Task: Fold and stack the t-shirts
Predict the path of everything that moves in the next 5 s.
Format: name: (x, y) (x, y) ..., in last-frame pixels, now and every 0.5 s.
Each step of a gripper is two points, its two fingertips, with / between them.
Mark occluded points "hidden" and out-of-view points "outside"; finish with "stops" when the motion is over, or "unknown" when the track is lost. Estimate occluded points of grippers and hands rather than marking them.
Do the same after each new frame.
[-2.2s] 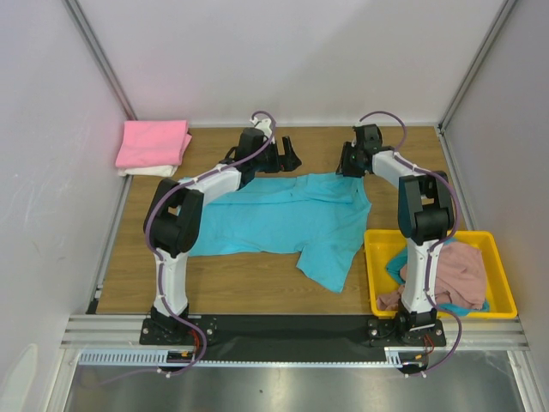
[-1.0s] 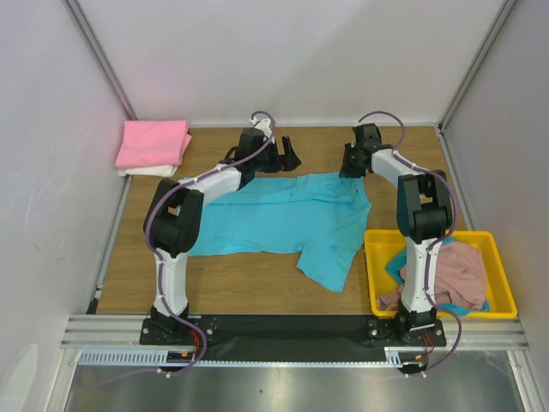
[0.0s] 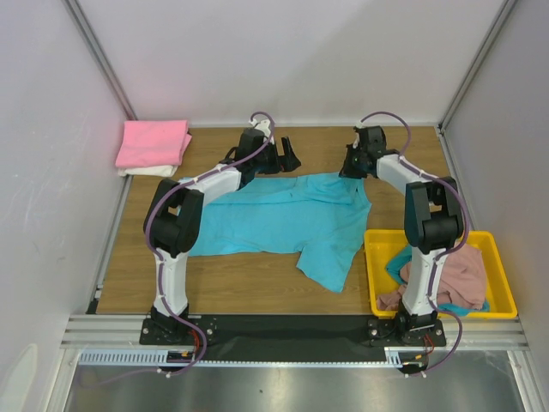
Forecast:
robot's left gripper: (278, 166)/(299, 164) (278, 171)/(299, 168) (277, 171)/(298, 168) (275, 171)/(296, 168) (274, 172)/(295, 168) (288, 171)/(306, 169) (304, 185)/(322, 186) (299, 197)/(317, 196) (298, 198)/(316, 198) (296, 196)/(315, 196) (290, 183)/(311, 181)
robot's right gripper: (341, 175)/(341, 175) (336, 177)/(343, 179) (336, 176)/(337, 176) (336, 178)/(336, 178) (333, 193)/(333, 193) (334, 211)/(334, 211) (336, 228)/(336, 228) (335, 233)/(342, 234) (334, 187)/(342, 191) (341, 181)/(348, 186) (350, 182)/(358, 186)

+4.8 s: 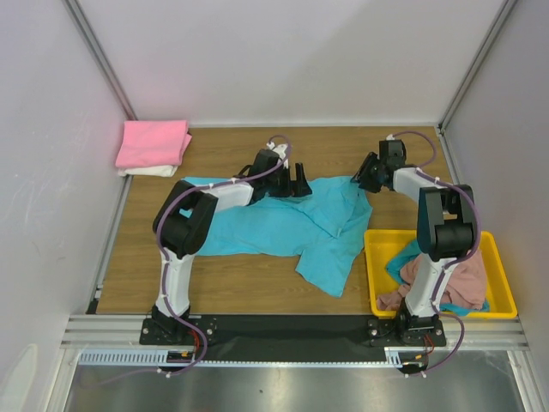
robot's left gripper: (290, 192)/(311, 192) (284, 180)/(306, 175) (272, 182)/(292, 173) (270, 180)/(290, 173) (275, 171)/(294, 165) (283, 176)/(298, 165) (284, 181)/(295, 168) (283, 185)/(293, 171) (283, 185)/(293, 171) (283, 185)/(293, 171) (271, 176)/(287, 166)
robot's right gripper: (352, 180)/(359, 185) (352, 188)/(358, 192) (360, 189)/(364, 192) (358, 186)/(367, 191) (315, 162)/(334, 170) (306, 181)/(322, 190) (304, 190)/(320, 198) (302, 196)/(317, 204) (299, 204)/(313, 211) (294, 214)/(308, 219) (298, 199)/(311, 202)

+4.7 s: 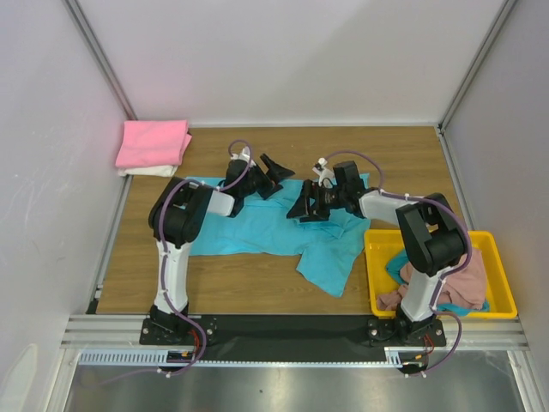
robot's left gripper: (281, 186)/(293, 173) (267, 169)/(285, 159) (282, 211)/(302, 199) (288, 229)/(304, 216) (294, 228)/(306, 216) (302, 220)/(303, 219) (298, 220)/(298, 220) (292, 222)/(292, 222) (269, 215)/(288, 204) (190, 191)/(209, 175) (171, 211)/(188, 195)
robot's right gripper: (288, 216)/(300, 219) (324, 177)/(340, 182) (338, 198)/(348, 203) (341, 213)/(349, 218) (344, 217)/(352, 222) (344, 218)/(351, 222) (342, 222)/(348, 226) (340, 224)/(347, 228) (333, 200)/(347, 206) (323, 191)/(336, 197) (331, 187)/(340, 191)

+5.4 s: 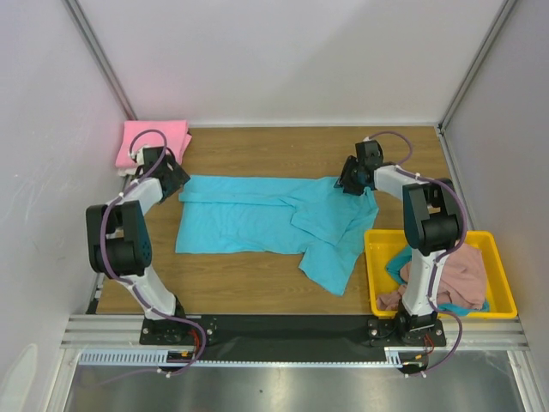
robot's left gripper: (166, 195)/(183, 181) (169, 192)/(188, 183) (171, 199)/(191, 194) (167, 203)/(187, 200) (165, 210)/(186, 206) (186, 173)/(207, 168) (212, 171)/(231, 166) (221, 177)/(238, 173) (227, 183)/(244, 178) (233, 197)/(250, 192) (229, 207)/(246, 202)
robot's right gripper: (336, 186)/(345, 190) (338, 186)/(346, 190) (338, 187)/(346, 191) (340, 190)/(348, 195) (340, 193)/(349, 197) (301, 176)/(312, 178) (283, 185)/(294, 187) (272, 196)/(283, 198) (274, 209)/(282, 210) (276, 216)/(284, 216) (287, 197)/(296, 200)

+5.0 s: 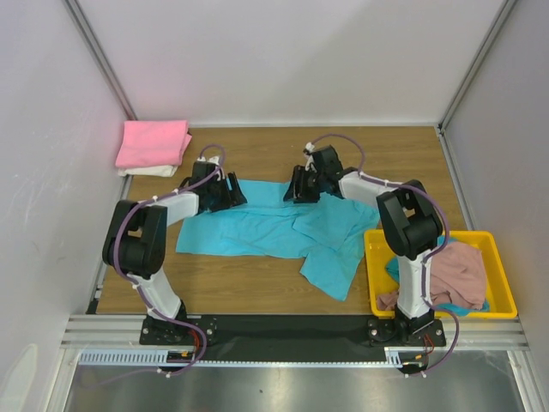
turquoise t-shirt: (287, 225) (287, 226) (287, 226) (287, 224) (288, 215) stops
robot's left gripper: (229, 206)/(246, 201) (224, 211)/(244, 208) (222, 183)/(241, 177) (214, 189)/(231, 179) (215, 182)/(230, 171) (243, 159)/(263, 155) (285, 201)/(302, 196) (290, 214)/(305, 207) (293, 216)/(305, 211) (299, 213)/(301, 212) (300, 212)/(300, 212)
robot's right gripper: (285, 199)/(294, 201) (310, 195)/(320, 199) (320, 198)/(330, 201) (328, 192)/(337, 196) (329, 181)/(340, 185) (338, 182)/(353, 188) (343, 212)/(355, 219) (341, 218)/(350, 223) (335, 220)/(345, 225) (333, 225)/(342, 229) (335, 228)/(344, 233)

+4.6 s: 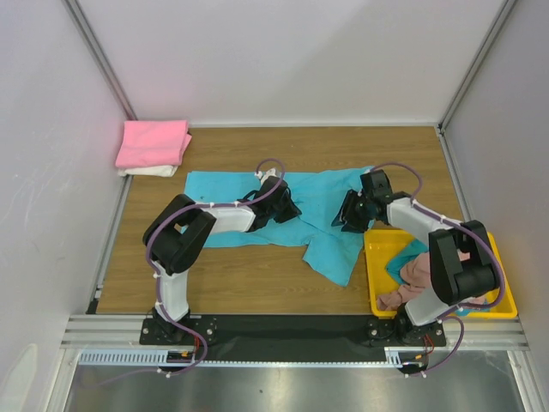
robot's left gripper: (300, 213)/(300, 212) (300, 212)/(300, 212) (300, 212)/(300, 212) (300, 211)/(300, 211) (303, 209)/(303, 209) (305, 215)/(305, 215) (296, 219)/(309, 214) (259, 167)/(277, 160) (270, 186)/(285, 181) (279, 201)/(292, 196) (283, 209)/(297, 205)
robot's right gripper: (333, 224)/(342, 229) (334, 231)/(343, 235) (335, 233)/(341, 236) (337, 235)/(337, 235) (342, 230)/(342, 230) (349, 232)/(349, 232) (346, 226)/(353, 229) (322, 186)/(333, 190) (301, 188)/(309, 191) (313, 191)/(321, 195) (318, 196)/(327, 200)

